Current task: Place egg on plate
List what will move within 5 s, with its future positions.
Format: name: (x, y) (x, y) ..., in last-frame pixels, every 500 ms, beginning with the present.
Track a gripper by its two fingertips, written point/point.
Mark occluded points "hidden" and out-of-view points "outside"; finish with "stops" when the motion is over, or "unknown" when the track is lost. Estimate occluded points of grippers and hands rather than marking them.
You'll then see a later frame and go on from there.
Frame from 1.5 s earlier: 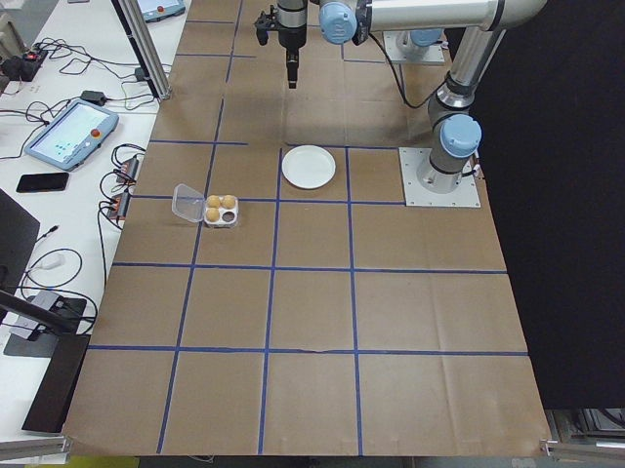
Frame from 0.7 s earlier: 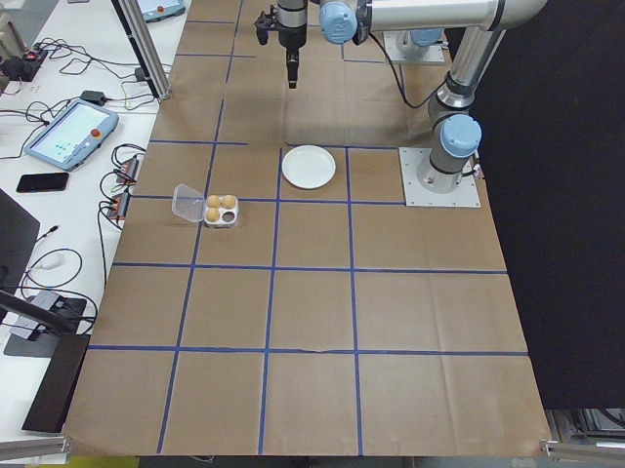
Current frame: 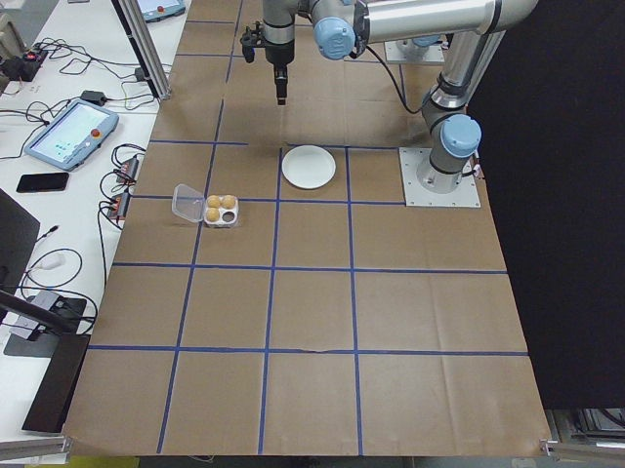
brown egg: (228, 202) (228, 202) (228, 202) (228, 202) (228, 202) (228, 202) (228, 202) (228, 201) (228, 200) (231, 195) (245, 170)
robot's left gripper: (283, 104)/(281, 83) (250, 140)/(251, 117) (218, 167)/(223, 144) (221, 194)/(226, 170) (228, 210)/(232, 187) (229, 217)/(233, 195) (227, 215)/(230, 197) (227, 212)/(229, 199) (228, 203)/(228, 200) (226, 199)/(227, 198) (230, 184)/(230, 184)

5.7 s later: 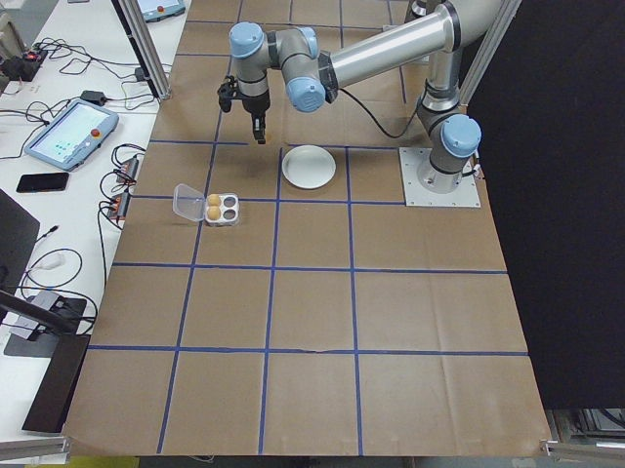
brown egg: (264, 137) (290, 137) (294, 149) (295, 163) (292, 164) stops
robot's left gripper: (262, 140)/(262, 140) (293, 141)/(293, 141) (303, 164)/(303, 147) (301, 165)/(301, 146) (293, 145)/(294, 126) (269, 146)/(270, 127) (241, 171)/(251, 151) (215, 192)/(234, 172) (198, 197)/(225, 184) (196, 207)/(223, 196) (199, 212)/(223, 202)

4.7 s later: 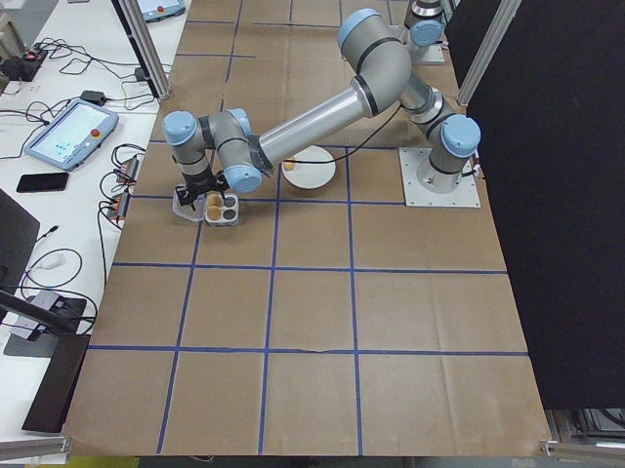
brown egg: (214, 213) (214, 213) (214, 213) (214, 213) (214, 210) (215, 206) (246, 190) (277, 173) (308, 156) (307, 160) (305, 165)
robot's left gripper: (197, 210)/(223, 200) (201, 212)/(224, 204) (204, 214)/(222, 208) (207, 215)/(220, 210) (209, 214)/(218, 211) (209, 207)/(219, 203) (233, 190)/(242, 185) (274, 165)/(279, 159) (308, 160)/(308, 153) (304, 172)/(304, 153) (294, 170)/(292, 151)

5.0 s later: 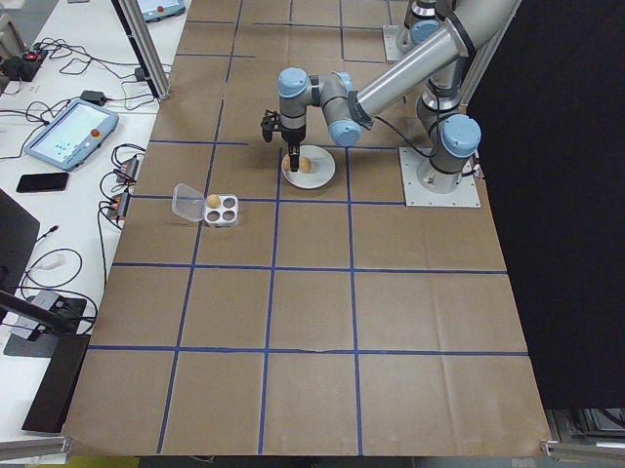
brown egg: (213, 202) (213, 202) (213, 202) (213, 202) (213, 202) (214, 202) (214, 201) (214, 197) (214, 193) (219, 189) (251, 180)
robot's left gripper: (294, 171)/(293, 151) (278, 159)/(274, 139) (256, 155)/(254, 133) (224, 183)/(223, 160) (208, 206)/(209, 183) (212, 214)/(213, 194) (212, 211)/(213, 197) (212, 209)/(213, 199) (212, 204)/(213, 202) (215, 187)/(215, 185) (253, 156)/(253, 155)

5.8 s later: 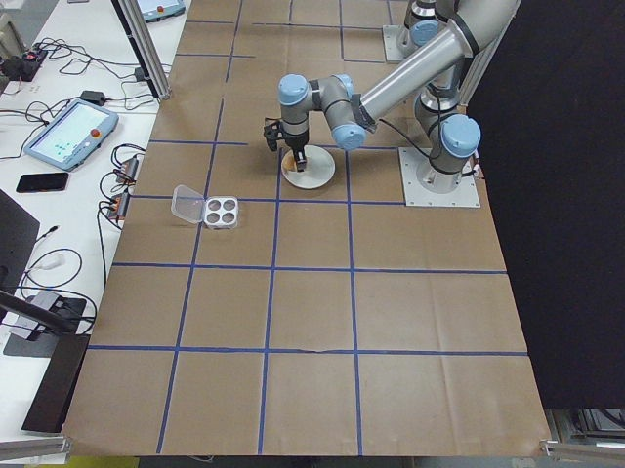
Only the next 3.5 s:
brown egg: (303, 167) (302, 172) (302, 177) stops
robot's left gripper: (301, 172)/(298, 160) (302, 174)/(297, 154) (291, 158)/(287, 138) (272, 117)/(272, 97) (279, 92)/(277, 73) (285, 81)/(284, 62) (287, 79)/(289, 60) (288, 79)/(290, 60)

